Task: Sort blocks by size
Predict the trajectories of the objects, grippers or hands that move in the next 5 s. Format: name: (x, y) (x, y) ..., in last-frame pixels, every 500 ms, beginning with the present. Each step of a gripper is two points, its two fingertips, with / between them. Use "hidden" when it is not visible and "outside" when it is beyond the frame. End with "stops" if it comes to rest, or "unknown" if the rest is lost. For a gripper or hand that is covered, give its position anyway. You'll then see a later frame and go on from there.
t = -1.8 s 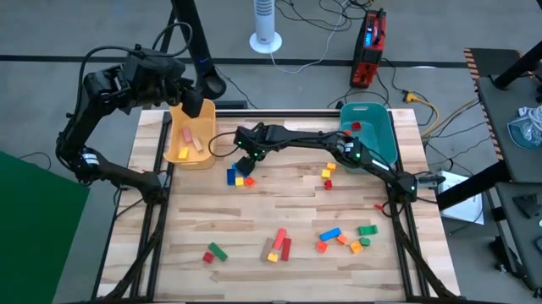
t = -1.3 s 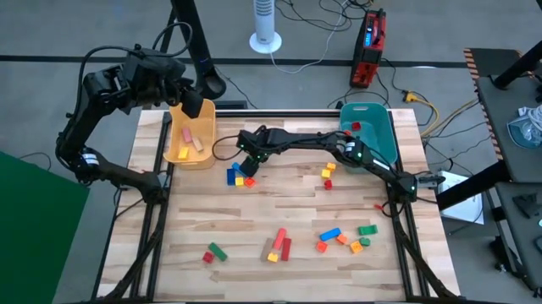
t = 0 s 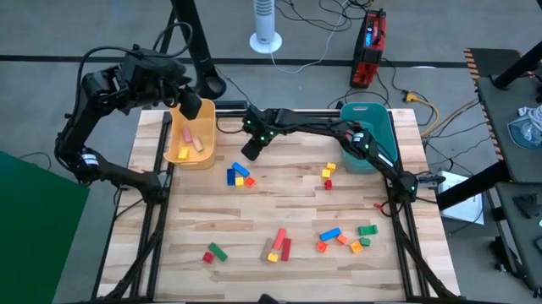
left gripper: (178, 105)/(181, 105) (177, 104)/(180, 104) (177, 104)/(180, 104) (177, 104)/(180, 104) (178, 104)/(182, 104) (183, 110)/(187, 110) (190, 123)/(196, 122) (196, 183)/(210, 180) (203, 237)/(221, 234) (210, 253)/(227, 249) (211, 253)/(225, 248)
right gripper: (254, 139)/(268, 145) (251, 146)/(265, 152) (252, 149)/(261, 155) (252, 149)/(260, 154) (290, 129)/(298, 133) (334, 117)/(343, 121) (342, 124)/(355, 129) (339, 132)/(353, 138) (336, 136)/(350, 142) stops

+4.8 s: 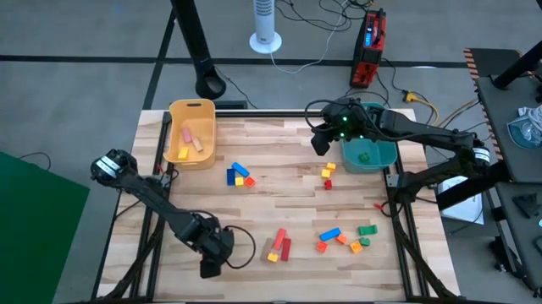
left gripper: (211, 253)/(225, 248) (212, 253)/(224, 248) (213, 253)/(224, 247) (214, 253)/(223, 248) (214, 253)/(223, 248) (217, 247)/(225, 243) (198, 159)/(206, 155) (192, 138)/(204, 134) (191, 128)/(208, 123) (193, 130)/(210, 124) (195, 131)/(211, 125)
right gripper: (337, 137)/(351, 144) (337, 137)/(351, 144) (337, 137)/(351, 144) (337, 138)/(350, 145) (336, 140)/(350, 147) (336, 140)/(350, 147) (335, 137)/(346, 145) (332, 136)/(343, 146) (320, 142)/(333, 151) (321, 158)/(334, 167) (322, 173)/(334, 183)

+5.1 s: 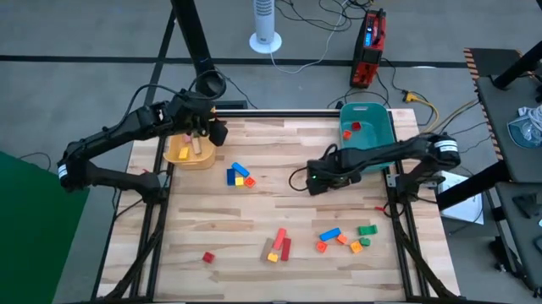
left gripper: (196, 131)/(212, 125) (196, 131)/(212, 125) (196, 131)/(212, 125) (196, 133)/(212, 127) (192, 160)/(208, 151) (183, 228)/(199, 221) (196, 246)/(212, 250) (203, 251)/(216, 259) (206, 249)/(215, 258) (209, 248)/(216, 257) (214, 248)/(220, 257)
right gripper: (323, 177)/(335, 187) (324, 180)/(331, 187) (320, 166)/(327, 172) (355, 125)/(363, 129) (351, 123)/(365, 129) (348, 122)/(362, 128) (345, 122)/(359, 128) stops

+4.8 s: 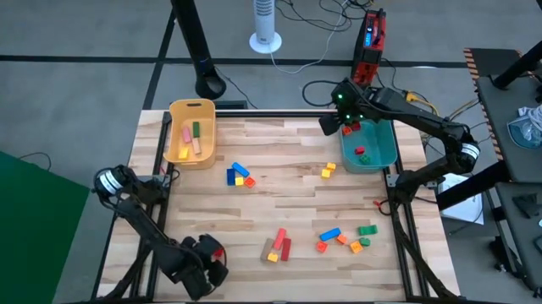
dark red cube: (217, 253) (219, 251) (224, 250) hidden hidden hidden (227, 208) (227, 157) (242, 147) (248, 145) (252, 136)
left gripper: (213, 248)/(218, 258) (215, 247)/(222, 256) (219, 247)/(226, 254) (221, 247)/(228, 254) (224, 247)/(230, 254) (225, 241)/(232, 248) (223, 207)/(230, 213) (224, 160)/(230, 163) (241, 151)/(246, 153) (247, 150)/(252, 152) (246, 142)/(250, 144)
right gripper: (343, 122)/(357, 128) (343, 122)/(357, 128) (343, 122)/(357, 128) (343, 122)/(357, 128) (343, 122)/(357, 128) (339, 121)/(353, 131) (313, 125)/(321, 141) (270, 133)/(271, 154) (248, 133)/(251, 157) (242, 133)/(246, 155) (248, 127)/(251, 144)

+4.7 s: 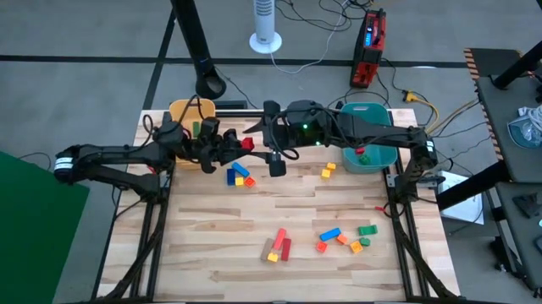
dark red cube: (247, 144) (256, 130) (263, 120) hidden (355, 143) stops
left gripper: (246, 149)/(251, 151) (246, 137)/(249, 139) (245, 126)/(247, 128) (242, 121)/(245, 123) (241, 136)/(244, 138) (237, 153)/(241, 155) (231, 160)/(241, 160) (225, 167)/(240, 166) (222, 173)/(239, 171) (224, 177)/(237, 175) (225, 179)/(235, 177)
right gripper: (242, 132)/(246, 153) (252, 123)/(254, 137) (281, 115)/(283, 123) (346, 117)/(357, 120) (344, 123)/(359, 128) (333, 122)/(347, 130) (332, 122)/(345, 131) stops

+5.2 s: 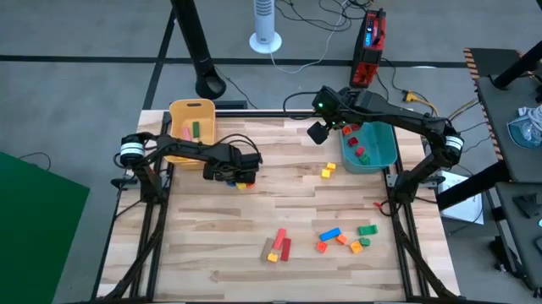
long dark blue block: (230, 178) (231, 180) (227, 168) (195, 132) (198, 153) (199, 157) stops
left gripper: (225, 179)/(235, 177) (226, 180)/(236, 178) (222, 168)/(232, 165) (191, 132)/(200, 128) (186, 131)/(203, 124) (191, 130)/(207, 123) (195, 126)/(210, 120) (198, 123)/(212, 117) (202, 123)/(215, 116) stops
right gripper: (330, 122)/(342, 132) (329, 122)/(341, 132) (329, 122)/(340, 132) (325, 120)/(337, 130) (324, 122)/(335, 132) (320, 149)/(335, 152) (320, 171)/(337, 170) (320, 173)/(333, 174) (324, 168)/(334, 169) (334, 152)/(343, 154) (344, 137)/(352, 140)

